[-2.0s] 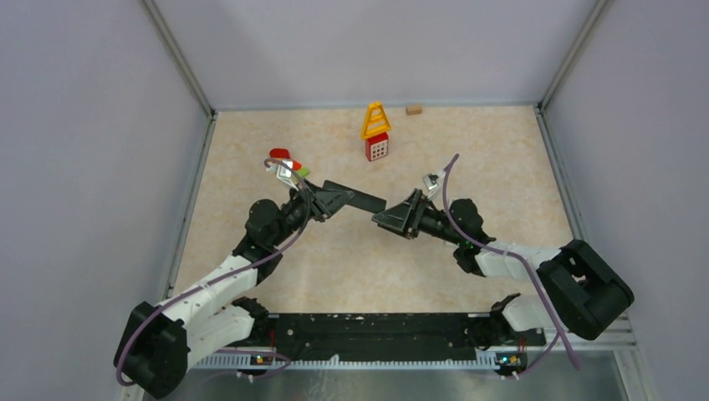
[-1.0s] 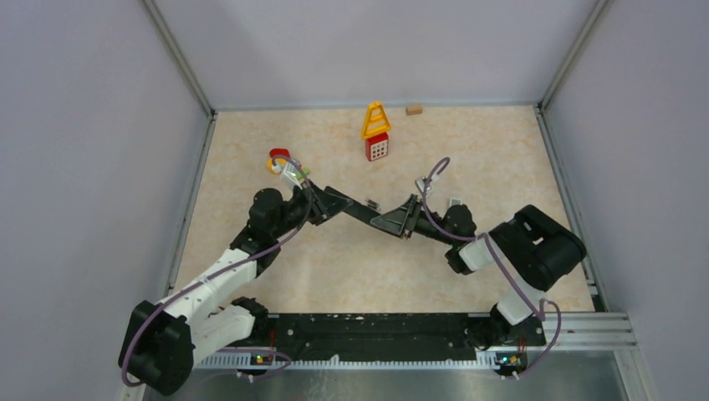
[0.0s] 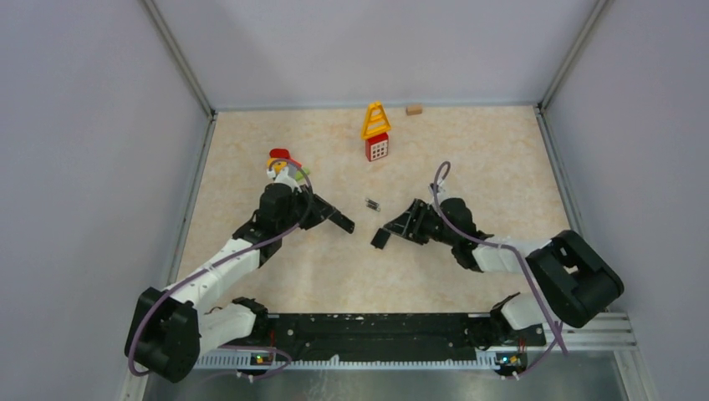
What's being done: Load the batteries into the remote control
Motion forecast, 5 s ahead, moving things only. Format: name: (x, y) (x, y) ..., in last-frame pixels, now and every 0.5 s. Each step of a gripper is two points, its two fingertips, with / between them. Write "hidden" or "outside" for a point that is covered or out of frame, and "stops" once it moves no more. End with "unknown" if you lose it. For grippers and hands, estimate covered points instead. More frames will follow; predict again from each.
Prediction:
black remote control: (331, 214) (326, 215) (331, 216) (331, 215) (327, 214) (324, 214) (324, 213) (326, 213) (329, 210) (339, 207) (346, 205)
small dark battery: (373, 203) (373, 203) hidden hidden hidden (381, 195) (381, 195) hidden hidden (374, 183) (365, 203)
robot's left gripper: (331, 210)/(334, 209) (327, 212)/(330, 211) (332, 212)/(335, 212) (331, 211)/(334, 212) (326, 211)/(329, 211) (322, 209)/(325, 210) (322, 208)/(325, 208) (325, 209)/(328, 209) (327, 208)/(329, 208) (338, 201)/(340, 202) (345, 200)/(346, 200)
robot's right gripper: (385, 225)/(394, 229) (375, 206)/(382, 204) (375, 213)/(383, 209) (374, 208)/(374, 207) (374, 218)/(381, 214) (389, 196)/(403, 192) (385, 178)/(399, 175) (377, 194)/(385, 191) (381, 191)/(382, 191) (379, 170)/(380, 169) (362, 201)/(362, 200)

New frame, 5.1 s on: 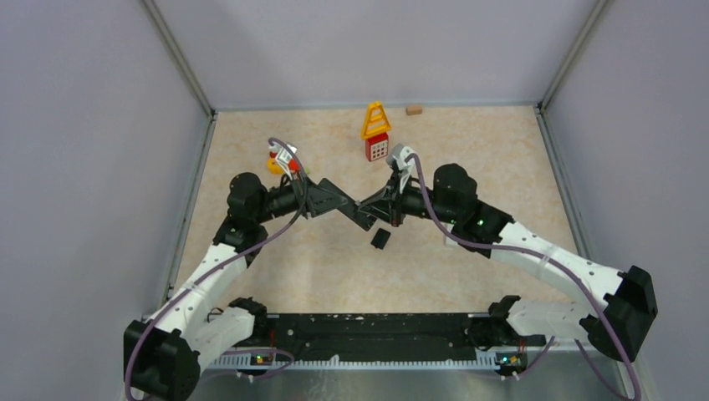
black remote control: (348, 205) (346, 199) (347, 200) (347, 197) (347, 195) (342, 186) (342, 186) (340, 184) (333, 188) (312, 196) (307, 199)
small dark battery: (361, 210) (360, 212) (361, 213) (362, 209) (363, 207) hidden hidden (359, 195) (351, 198) (329, 203) (322, 207)
robot's left gripper: (346, 198)/(347, 198) (346, 193)/(347, 193) (347, 194)/(348, 193) (347, 192)/(348, 192) (346, 189)/(347, 189) (342, 180)/(343, 180) (342, 180)/(342, 180) (341, 178)/(342, 178) (339, 179)/(340, 179) (310, 192)/(313, 191) (304, 197)/(307, 196)
robot's right gripper: (360, 204)/(360, 204) (358, 210)/(358, 209) (357, 213)/(359, 210) (356, 220)/(362, 208) (359, 199)/(378, 184) (347, 193)/(368, 197) (348, 193)/(359, 197) (352, 196)/(357, 197) (357, 189)/(368, 192) (375, 212)/(389, 208) (375, 207)/(383, 197)

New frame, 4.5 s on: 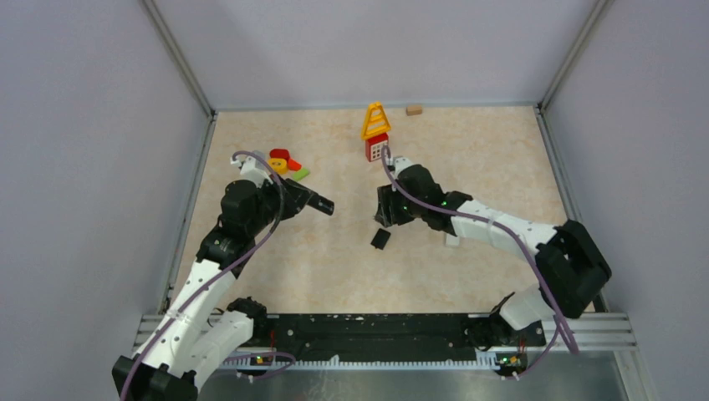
black remote control: (309, 197) (307, 200) (307, 202) (322, 202) (337, 203) (347, 198) (349, 198) (348, 201) (348, 202) (349, 201) (349, 194)
small dark battery: (326, 204) (322, 207) (322, 211) (336, 212) (351, 213) (363, 208) (366, 208) (365, 211) (364, 213) (366, 211) (367, 202)
small dark battery: (380, 216) (380, 216) (380, 216) hidden hidden (369, 204) (366, 207) (364, 211) (363, 214) (363, 214) (365, 205)
robot's left gripper: (308, 193)/(311, 191) (304, 197)/(307, 196) (305, 198)/(309, 197) (307, 199)/(310, 198) (331, 199)/(333, 198) (347, 192)/(348, 190) (347, 193)/(349, 191) (347, 196)/(348, 194) (347, 197)/(348, 195) (348, 196)/(349, 194) (346, 188)/(346, 186)
robot's right gripper: (377, 217)/(391, 212) (376, 207)/(383, 198) (383, 219)/(387, 210) (380, 214)/(381, 214) (381, 196)/(381, 196) (371, 197)/(371, 196) (372, 207)/(372, 206) (371, 212)/(372, 210) (369, 216)/(372, 210) (364, 216)/(376, 200) (380, 177)/(400, 175)

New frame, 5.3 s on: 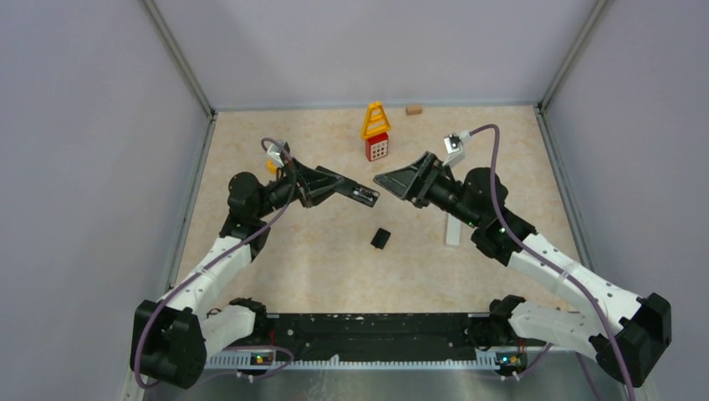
small dark battery: (367, 194) (365, 190) (363, 186) (363, 185) (363, 186) (362, 188) (363, 193) (365, 202) stops
small dark battery: (364, 197) (363, 193) (362, 189) (362, 189) (361, 189) (361, 191) (362, 197) (363, 205) stops
robot's left gripper: (343, 180)/(343, 177) (341, 173)/(339, 170) (340, 173)/(339, 170) (340, 173)/(339, 170) (340, 173)/(339, 170) (340, 174)/(339, 171) (341, 179)/(341, 176) (343, 186)/(342, 184) (346, 193)/(345, 191) stops
robot's right gripper: (376, 176)/(387, 182) (378, 173)/(380, 177) (375, 175)/(375, 176) (375, 175)/(378, 178) (371, 178)/(372, 180) (368, 179)/(370, 181) (366, 182)/(372, 185) (366, 186)/(378, 175) (362, 210)/(365, 193) (362, 211)/(363, 205) (364, 205)/(364, 205)

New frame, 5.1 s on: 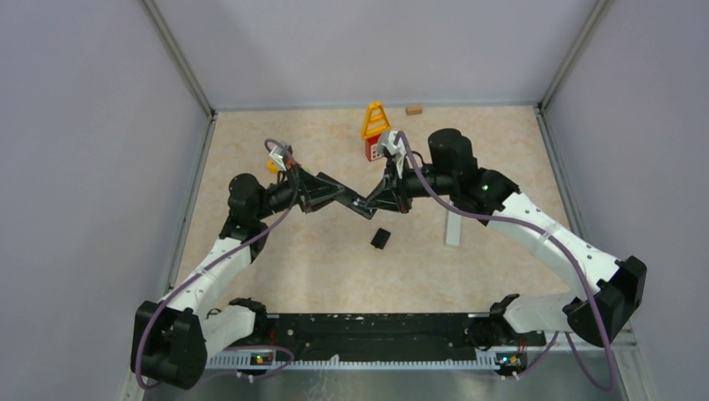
robot's right gripper: (365, 202)/(365, 202) (368, 200)/(368, 199) (362, 195)/(363, 195) (359, 201)/(359, 201) (365, 197)/(365, 197) (371, 199)/(371, 199) (364, 199)/(364, 199) (363, 200)/(364, 199) (362, 203)/(365, 198) (354, 204)/(371, 186) (368, 185)/(383, 188)

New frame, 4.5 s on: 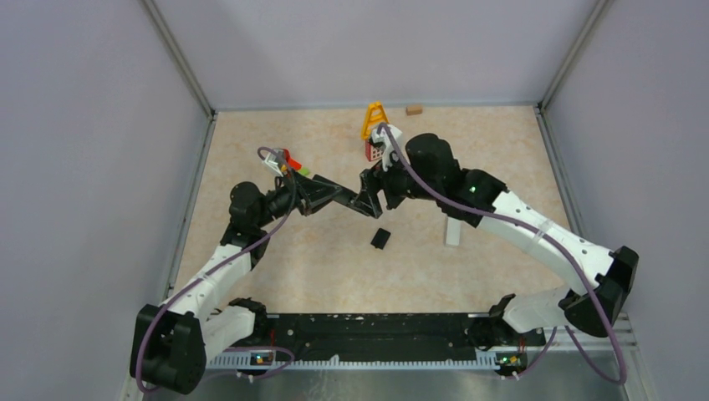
black remote control: (341, 195) (340, 187) (337, 180) (335, 177) (335, 179) (339, 186) (335, 194) (309, 209) (314, 215) (319, 216) (336, 222)
small dark battery: (360, 204) (359, 194) (356, 184) (354, 182) (354, 183) (358, 193) (354, 202) (326, 215) (329, 223) (333, 225) (351, 229)
small dark battery: (358, 207) (357, 197) (355, 188) (353, 185) (353, 187) (357, 196) (352, 205) (325, 219) (328, 227) (332, 228) (350, 232)
robot's left gripper: (341, 189)/(341, 187) (339, 180)/(337, 178) (334, 172)/(332, 169) (333, 170)/(331, 167) (333, 170)/(331, 168) (337, 178)/(336, 176) (335, 187)/(335, 185) (307, 205)/(310, 203) (313, 211)/(315, 209) (318, 211)/(320, 210) (335, 223)/(337, 221)
robot's right gripper: (353, 203)/(371, 185) (368, 184)/(381, 187) (369, 170)/(372, 175) (363, 173)/(364, 176) (360, 177)/(361, 178) (361, 184)/(366, 187) (370, 179)/(387, 184) (381, 223)/(399, 221) (382, 228)/(389, 224) (383, 228)/(383, 228) (409, 215)/(409, 215)

